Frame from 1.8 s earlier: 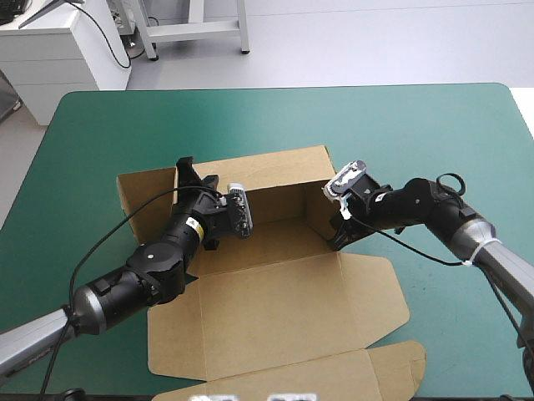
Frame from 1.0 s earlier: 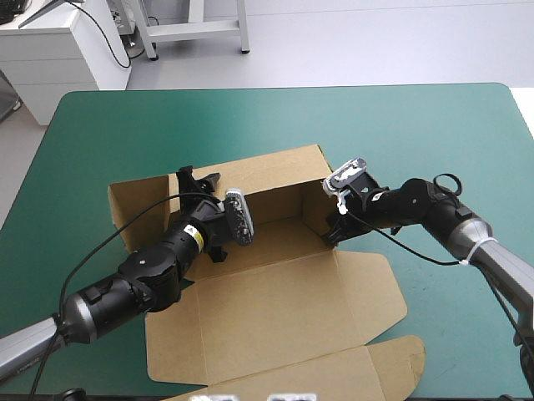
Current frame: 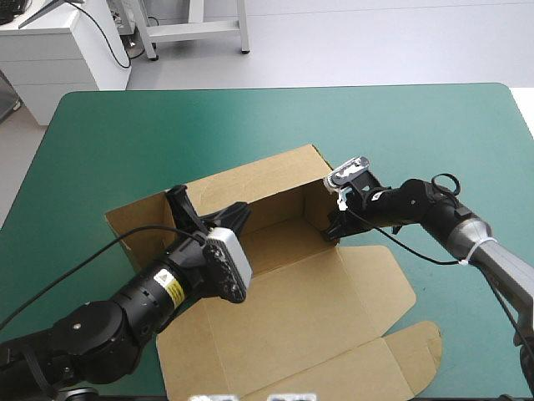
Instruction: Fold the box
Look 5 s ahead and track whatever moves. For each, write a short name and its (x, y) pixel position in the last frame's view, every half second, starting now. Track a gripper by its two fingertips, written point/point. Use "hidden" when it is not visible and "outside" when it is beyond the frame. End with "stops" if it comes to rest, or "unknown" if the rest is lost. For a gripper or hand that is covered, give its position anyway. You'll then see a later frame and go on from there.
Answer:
brown cardboard box: (275, 281) (302, 278) (320, 271) (322, 260) (323, 256) (323, 256) (323, 256) (323, 256) (323, 255) (324, 256) (329, 248)
left gripper: (174, 190)/(246, 206) (74, 162)/(184, 223) (26, 149)/(154, 231) (25, 150)/(154, 231) (24, 152)/(156, 229) (1, 168)/(143, 221) (42, 157)/(169, 219) (93, 188)/(141, 203) (98, 191)/(98, 198) (105, 197)/(105, 204) (106, 195)/(106, 202)
right gripper: (323, 231)/(329, 239) (343, 224)/(350, 232) (353, 203)/(362, 212) (348, 175)/(363, 186) (347, 148)/(362, 162) (347, 146)/(362, 160) (344, 161)/(358, 175) (340, 163)/(354, 178) (342, 163)/(356, 177) (343, 165)/(361, 174) (353, 154)/(369, 161)

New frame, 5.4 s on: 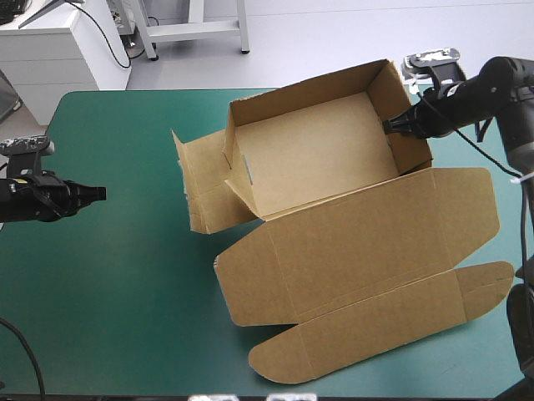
brown cardboard box: (340, 220) (333, 213) (329, 214) (330, 214) (336, 217) (345, 221) (344, 224) (328, 220) (319, 206) (311, 200) (307, 217)
left gripper: (105, 190)/(105, 197) (129, 201)/(129, 208) (167, 196)/(167, 203) (174, 190)/(174, 196) (197, 177)/(197, 184) (228, 163)/(228, 170) (236, 176)/(236, 183) (232, 170)/(231, 177) (231, 153)/(227, 162) (231, 142)/(224, 151) (235, 151)/(223, 159)
right gripper: (385, 125)/(395, 131) (388, 120)/(398, 126) (386, 119)/(396, 125) (385, 121)/(395, 127) (384, 121)/(394, 127) (382, 122)/(392, 128) (373, 127)/(383, 132) (352, 127)/(362, 132) (348, 119)/(358, 124) (344, 116)/(355, 121) (341, 130)/(355, 137)

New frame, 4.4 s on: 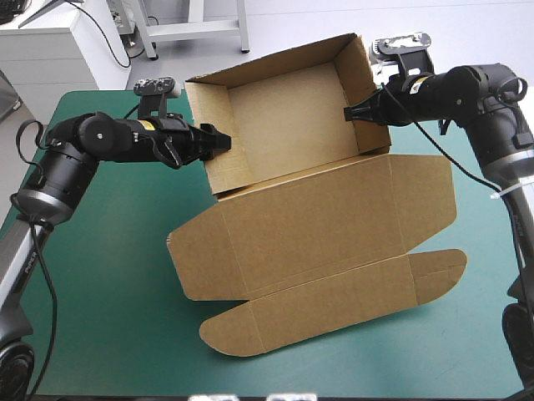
brown cardboard box: (312, 196) (308, 213) (304, 230) (307, 240) (311, 241) (310, 237) (309, 233) stops
left gripper: (230, 140)/(224, 150) (234, 149)/(223, 157) (237, 158)/(223, 165) (247, 164)/(231, 170) (253, 163)/(235, 169) (249, 154)/(225, 160) (245, 145)/(216, 151) (223, 135)/(180, 146) (182, 223)/(152, 210) (153, 305)/(134, 275) (132, 335)/(116, 297)
right gripper: (345, 113)/(355, 118) (341, 127)/(355, 133) (338, 141)/(355, 149) (340, 152)/(358, 160) (343, 152)/(362, 161) (344, 141)/(362, 152) (345, 130)/(362, 144) (349, 121)/(365, 136) (348, 123)/(364, 138) (342, 134)/(356, 149) (338, 150)/(351, 166)

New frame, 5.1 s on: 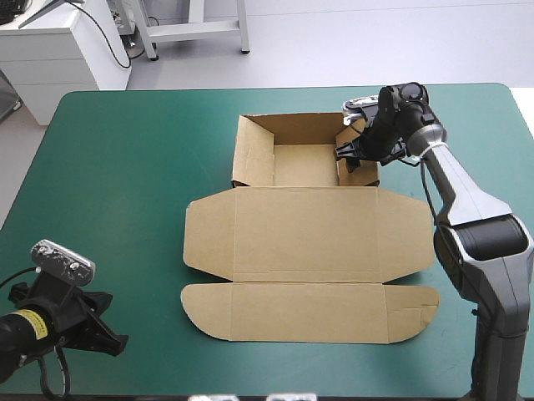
brown cardboard box: (308, 231) (315, 238) (391, 223) (458, 211) (466, 216) stops
left gripper: (125, 341)/(110, 298) (123, 338)/(106, 297) (122, 338)/(105, 297) (122, 338)/(103, 297) (122, 338)/(103, 297) (126, 335)/(109, 294) (131, 333)/(115, 291) (135, 331)/(120, 287) (138, 340)/(124, 297) (141, 349)/(128, 306) (142, 360)/(129, 315)
right gripper: (337, 155)/(350, 170) (335, 150)/(355, 157) (419, 137)/(440, 145) (496, 125)/(516, 137) (519, 126)/(526, 148) (482, 139)/(500, 156) (445, 153)/(473, 165) (408, 166)/(446, 174) (413, 251)/(442, 232) (419, 338)/(439, 292) (419, 381)/(435, 322)

